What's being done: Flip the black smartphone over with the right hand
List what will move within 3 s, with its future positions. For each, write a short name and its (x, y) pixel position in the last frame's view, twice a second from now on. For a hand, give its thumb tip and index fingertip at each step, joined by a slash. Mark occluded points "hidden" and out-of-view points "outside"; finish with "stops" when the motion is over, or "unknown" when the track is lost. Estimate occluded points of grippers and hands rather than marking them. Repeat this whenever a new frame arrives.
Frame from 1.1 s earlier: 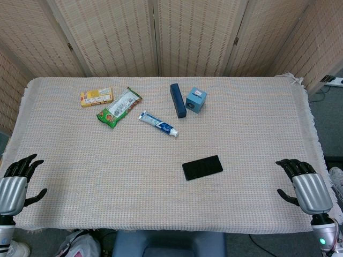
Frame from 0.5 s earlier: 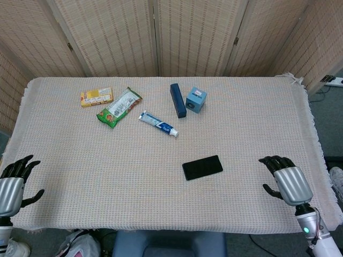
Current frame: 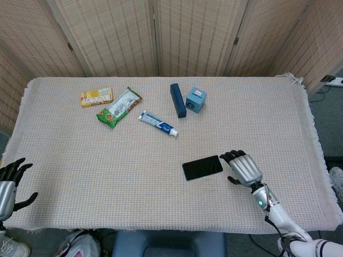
black smartphone with teal back: (203, 168) (202, 168) (201, 168) (200, 168) (200, 168) (198, 160) (196, 156)
left robot hand: (37, 193)/(32, 164) (32, 195)/(27, 166) (30, 195)/(24, 167) (29, 195)/(23, 167) (29, 194)/(23, 165) stops
right robot hand: (228, 177)/(220, 157) (213, 175)/(204, 161) (207, 176)/(197, 162) (205, 175)/(197, 162) (206, 175)/(199, 162) (200, 161)/(195, 155) (210, 152)/(203, 141)

